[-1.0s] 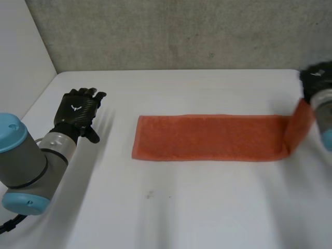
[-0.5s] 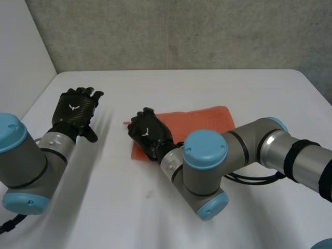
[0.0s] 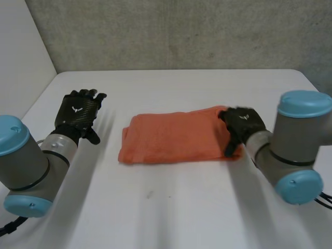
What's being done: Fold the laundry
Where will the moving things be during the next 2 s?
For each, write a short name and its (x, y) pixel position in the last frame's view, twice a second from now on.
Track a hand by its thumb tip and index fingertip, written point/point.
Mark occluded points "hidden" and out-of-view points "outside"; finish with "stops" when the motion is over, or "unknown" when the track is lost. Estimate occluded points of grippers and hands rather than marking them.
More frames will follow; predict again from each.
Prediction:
orange towel: (180, 136) (173, 136) (151, 140) stops
left robot hand: (98, 142)/(105, 95) (98, 142)/(106, 95) (98, 141)/(104, 94) (116, 152)/(120, 109) (96, 104)/(93, 46)
right robot hand: (227, 155)/(219, 116) (217, 141)/(209, 126) (140, 165)/(121, 134) (165, 154)/(153, 119) (226, 94)/(233, 45)

